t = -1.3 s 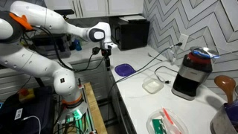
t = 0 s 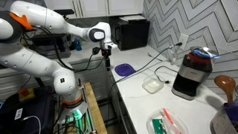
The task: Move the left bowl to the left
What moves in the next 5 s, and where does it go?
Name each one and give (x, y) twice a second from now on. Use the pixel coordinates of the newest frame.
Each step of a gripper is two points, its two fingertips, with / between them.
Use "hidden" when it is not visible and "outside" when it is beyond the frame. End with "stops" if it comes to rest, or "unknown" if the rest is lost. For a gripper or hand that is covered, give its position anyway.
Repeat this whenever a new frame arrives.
small clear plastic bowl: (153, 86) (153, 86) (153, 86) (153, 86) (153, 86) (153, 86) (153, 86) (153, 85) (155, 76) (151, 64) (142, 50)
gripper: (109, 71)/(107, 67) (113, 75)/(114, 72) (132, 81)/(132, 76) (144, 78)/(140, 71) (146, 76)/(142, 70) (146, 78)/(140, 72) (149, 80)/(144, 76) (150, 78)/(149, 77) (150, 74)/(150, 74) (145, 55)/(145, 55) (135, 43)/(134, 43)

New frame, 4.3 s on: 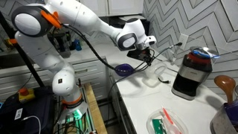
small clear plastic bowl: (155, 70) (146, 56) (139, 44) (138, 43) (135, 37) (129, 33) (128, 37) (127, 41) (127, 45) (128, 48) (128, 49)
gripper: (150, 66)/(149, 65) (139, 47)/(138, 47) (134, 43)/(133, 43) (134, 43)/(133, 43) (130, 36)/(130, 37) (123, 34)/(123, 35) (122, 42)/(121, 42) (121, 44)/(120, 44) (123, 48)/(122, 48) (124, 46)/(124, 47) (125, 48)/(124, 48)

